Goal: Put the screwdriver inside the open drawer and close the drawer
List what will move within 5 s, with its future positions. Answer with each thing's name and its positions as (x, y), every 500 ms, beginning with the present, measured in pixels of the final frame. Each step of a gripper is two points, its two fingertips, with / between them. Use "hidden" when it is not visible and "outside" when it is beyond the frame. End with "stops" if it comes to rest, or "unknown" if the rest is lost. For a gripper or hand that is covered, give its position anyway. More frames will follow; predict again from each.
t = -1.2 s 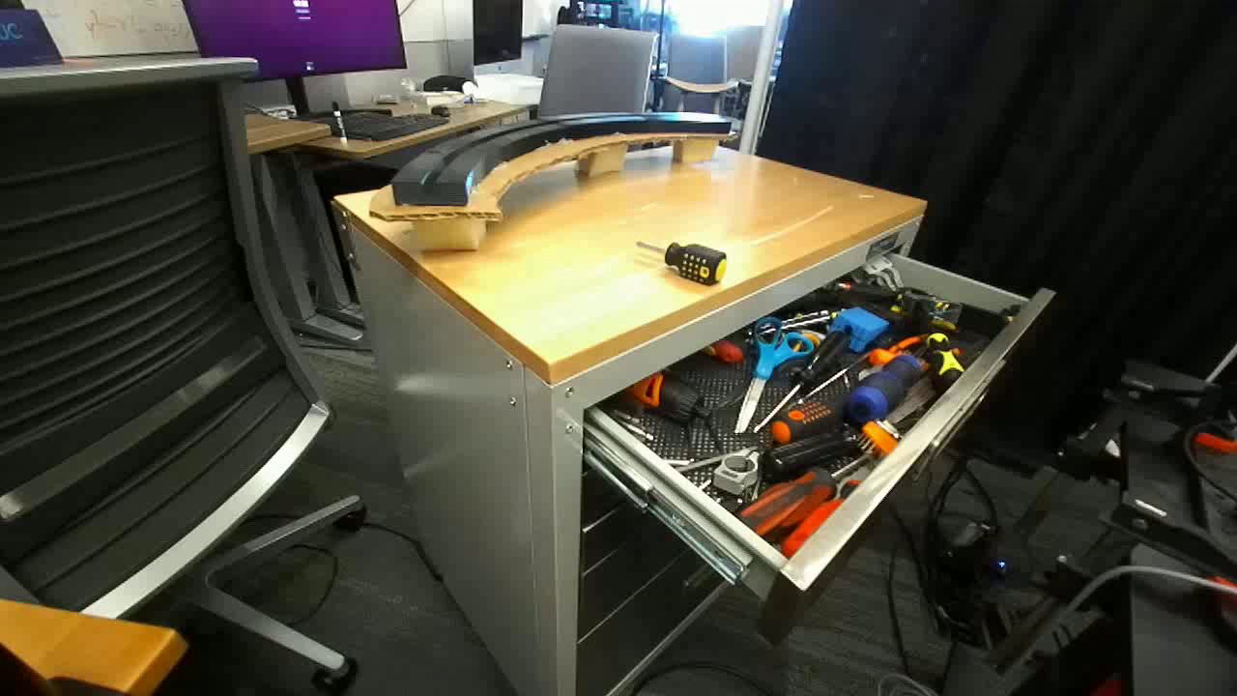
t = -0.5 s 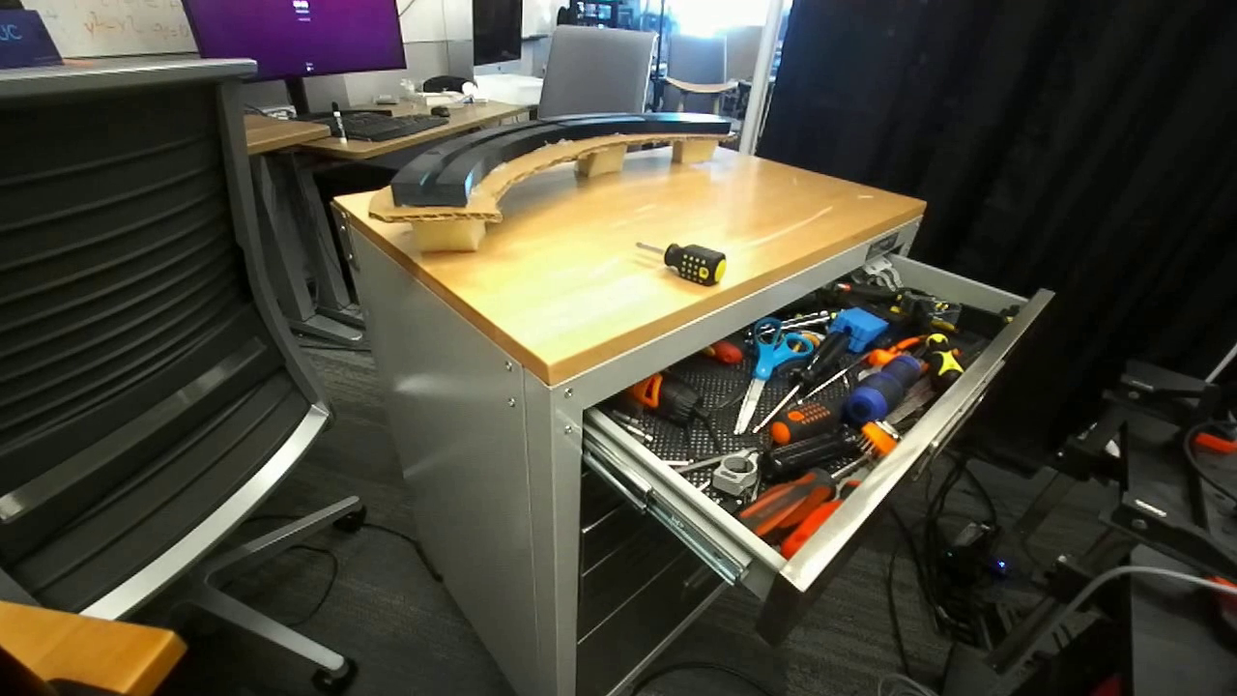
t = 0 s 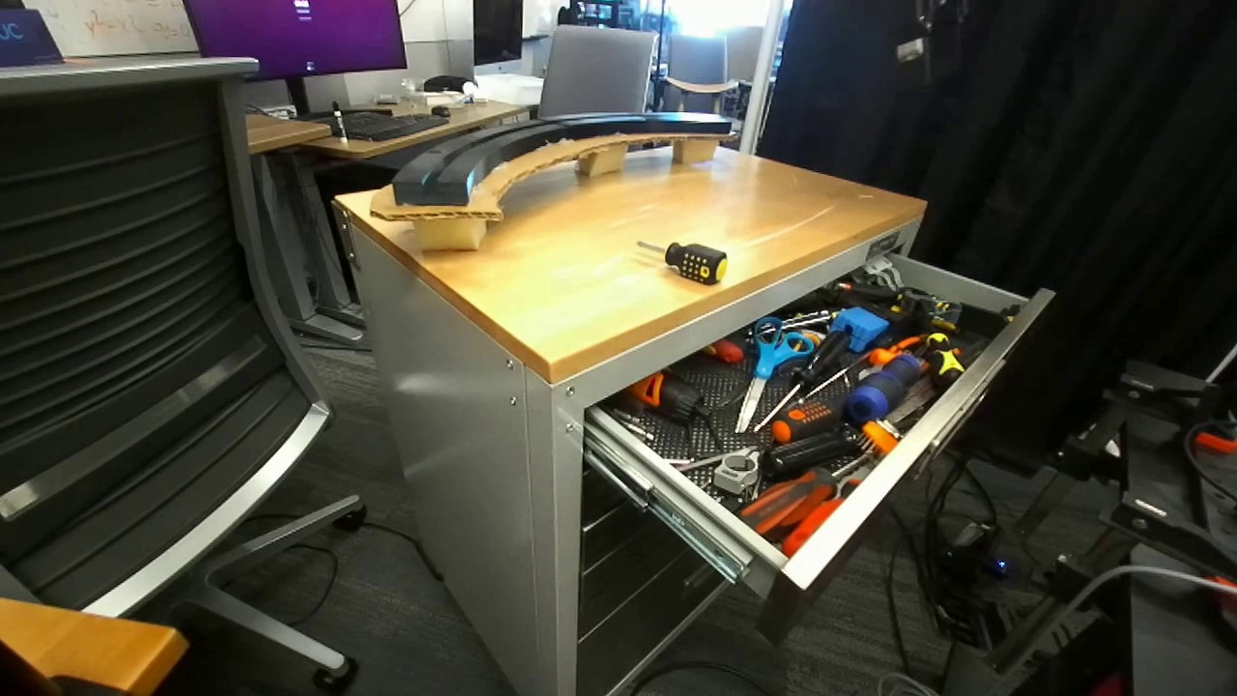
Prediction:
black and yellow stubby screwdriver: (688, 261) (688, 261) (688, 261) (688, 261) (688, 261) (740, 250) (849, 234) (897, 241) (859, 329) (857, 361) (858, 362)
gripper: (946, 75)/(919, 89) (815, 173)/(785, 191) (779, 199)/(754, 209) (737, 239)/(713, 257) (670, 253)/(651, 275) (693, 257)/(691, 260) (830, 249)/(829, 253) (860, 269)/(862, 272) (842, 283)/(852, 292) (865, 245)/(898, 275) (958, 240)/(966, 269)

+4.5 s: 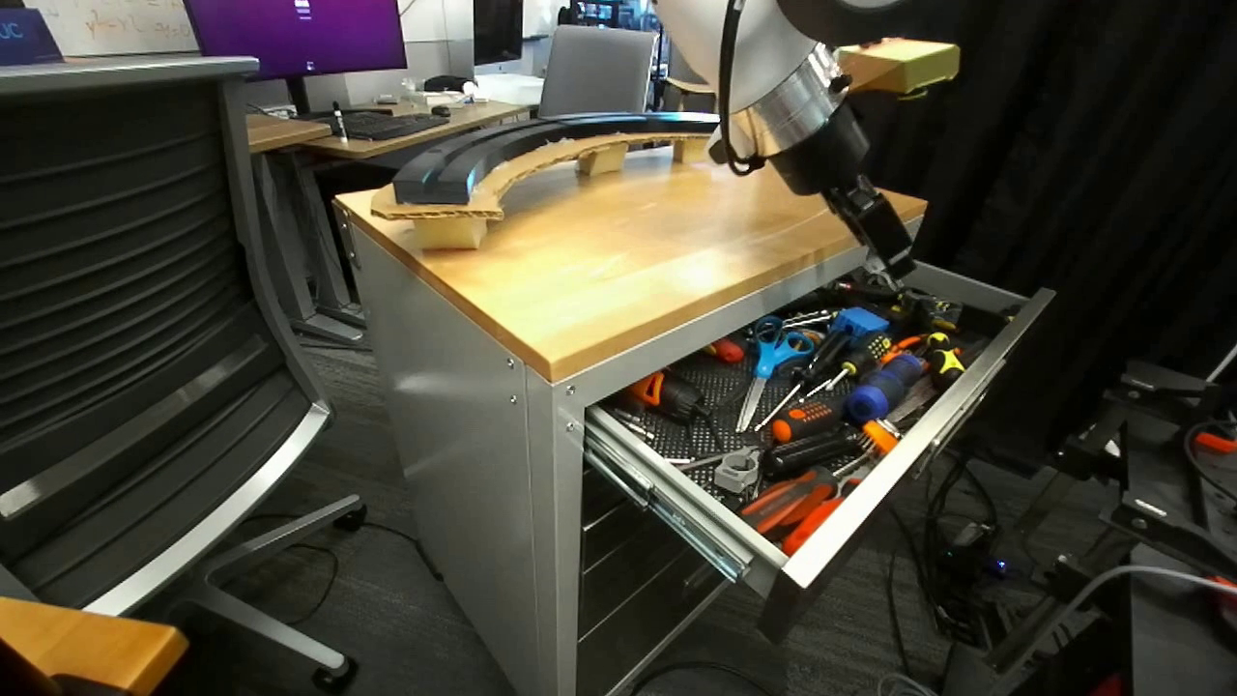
black and yellow stubby screwdriver: (858, 362) (858, 362) (858, 362) (858, 362) (858, 362) (858, 362) (852, 359) (829, 348) hidden hidden hidden
metal tool drawer with black front: (821, 416) (821, 416) (821, 416) (821, 416) (821, 416) (821, 416) (816, 413) (794, 403) (762, 387) (738, 374) (728, 366)
gripper: (872, 239)/(905, 270) (963, 242)/(970, 269) (1039, 250)/(1036, 254) (998, 292)/(988, 295) (981, 288)/(976, 290) (1086, 310)/(1083, 310) (1048, 355)/(1046, 355) (995, 348)/(993, 348) (916, 339)/(914, 339) (871, 320)/(870, 321) (846, 309)/(844, 310)

